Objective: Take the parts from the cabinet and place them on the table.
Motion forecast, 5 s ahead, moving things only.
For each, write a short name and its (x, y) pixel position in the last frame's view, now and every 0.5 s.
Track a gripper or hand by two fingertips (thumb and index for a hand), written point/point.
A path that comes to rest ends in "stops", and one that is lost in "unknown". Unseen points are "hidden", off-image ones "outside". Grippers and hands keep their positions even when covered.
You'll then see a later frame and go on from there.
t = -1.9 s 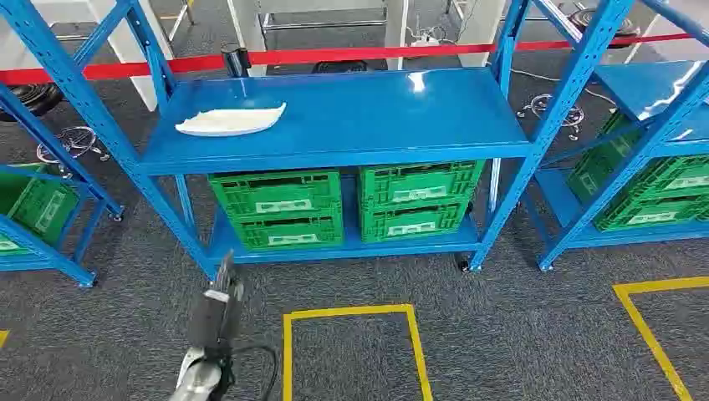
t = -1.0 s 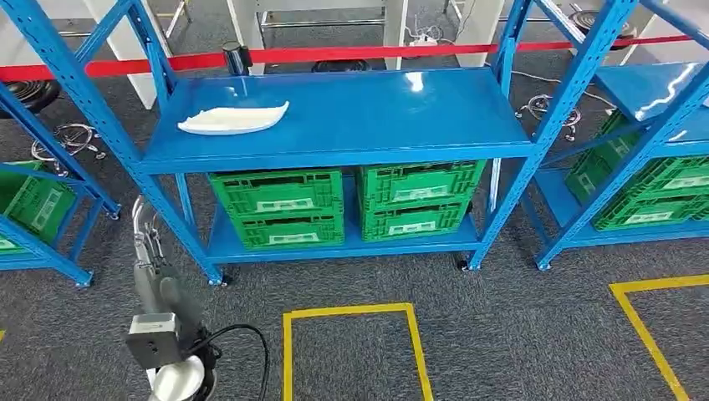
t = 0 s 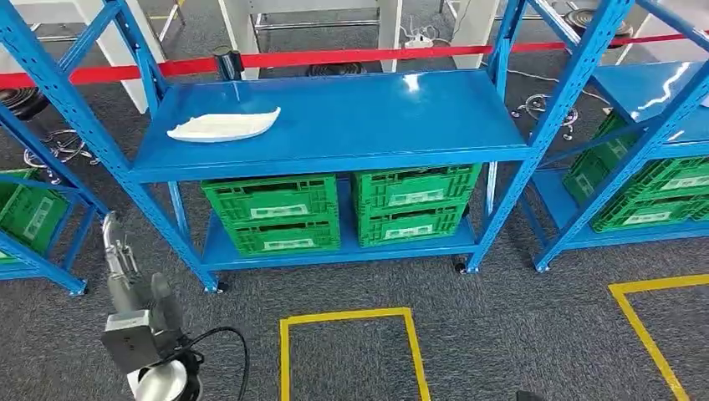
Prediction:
white curved plastic part: (224, 126) (246, 122) (251, 122) (247, 124) (249, 126) (250, 128) (239, 136) (243, 144) (239, 151) (228, 159) (216, 173)
left robot hand: (158, 277)/(110, 214) (173, 267)/(80, 227) (166, 280)/(116, 217) (146, 299)/(120, 219) (140, 303)/(121, 218) (188, 281)/(187, 194) (189, 280)/(187, 195) (195, 279)/(196, 197) (193, 279)/(193, 198) (208, 262)/(210, 185) (229, 246)/(234, 174)
right gripper: (521, 393)/(532, 395) (522, 379)/(536, 379) (506, 380)/(520, 378) (491, 377)/(505, 373) (485, 385)/(500, 382) outside outside outside outside outside outside

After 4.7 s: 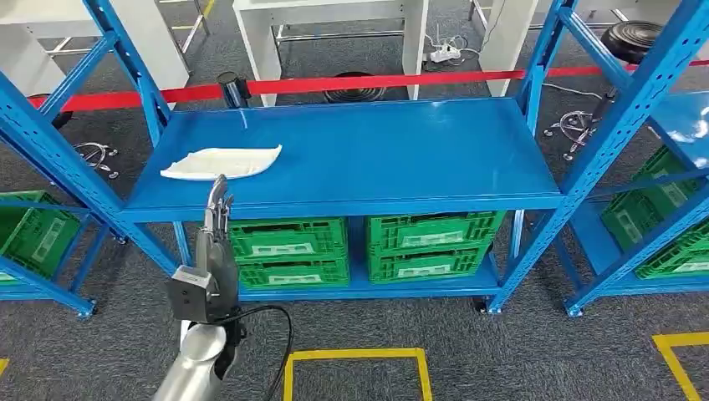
white curved plastic part: (222, 163) (211, 179) (201, 195) (197, 209) (189, 216) stops
left robot hand: (218, 250)/(222, 176) (236, 244)/(242, 172) (255, 237)/(263, 168) (253, 235)/(260, 164) (248, 257)/(251, 176) (265, 255)/(209, 185) (255, 249)/(211, 191) (233, 253)/(212, 195) (211, 257)/(214, 199) (190, 248)/(191, 192) (194, 240)/(200, 192)

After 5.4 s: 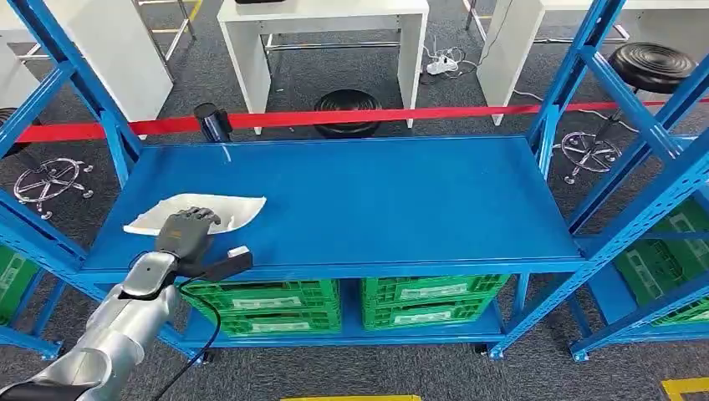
white curved plastic part: (195, 215) (203, 209) (224, 173) (268, 178) (307, 185) (327, 203) (344, 218) (361, 234) (374, 250) (369, 255) (374, 259)
left robot hand: (209, 237)/(218, 218) (214, 225)/(212, 206) (235, 193)/(229, 177) (269, 209)/(250, 191) (300, 226)/(268, 206) (314, 248)/(279, 224) (327, 265)/(297, 234) (341, 281)/(315, 244) (353, 296)/(330, 255) (349, 300)/(325, 259) (354, 304)/(331, 261)

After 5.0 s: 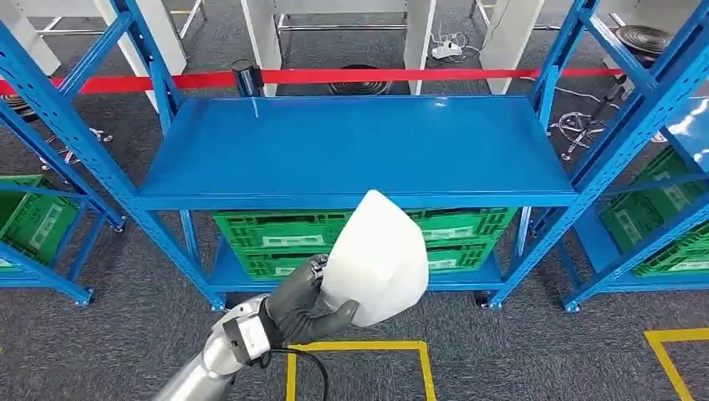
white curved plastic part: (374, 259) (374, 258) (377, 257) (361, 268) (352, 264) (352, 260) (341, 261) (314, 264) (299, 267) (303, 263) (304, 257)
left robot hand: (354, 304)/(331, 261) (353, 301)/(331, 259) (356, 300)/(332, 257) (341, 314)/(317, 273) (331, 311)/(307, 270) (332, 305)/(308, 266) (322, 305)/(298, 269) (297, 308)/(270, 277) (284, 311)/(256, 282) (288, 305)/(260, 278) (289, 300)/(260, 274)

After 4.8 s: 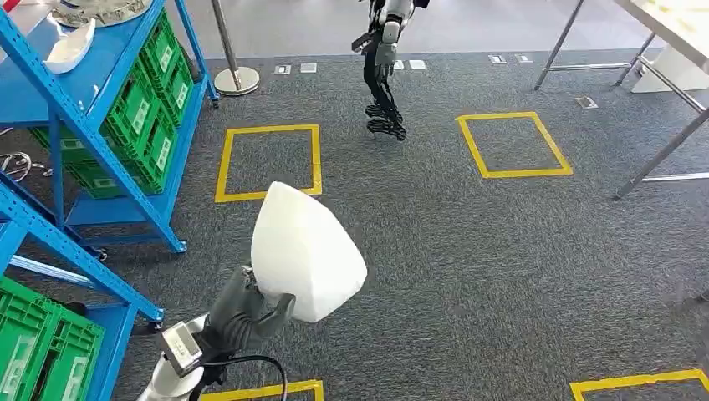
white curved plastic part: (305, 254) (303, 262) (313, 261) (318, 254) (319, 251) (326, 245) (330, 243) (336, 241) stops
left robot hand: (290, 297)/(261, 271) (287, 304)/(259, 278) (297, 303)/(268, 276) (302, 296)/(273, 270) (303, 293)/(274, 266) (309, 288)/(281, 256) (314, 286)/(286, 253) (320, 285)/(292, 251) stops

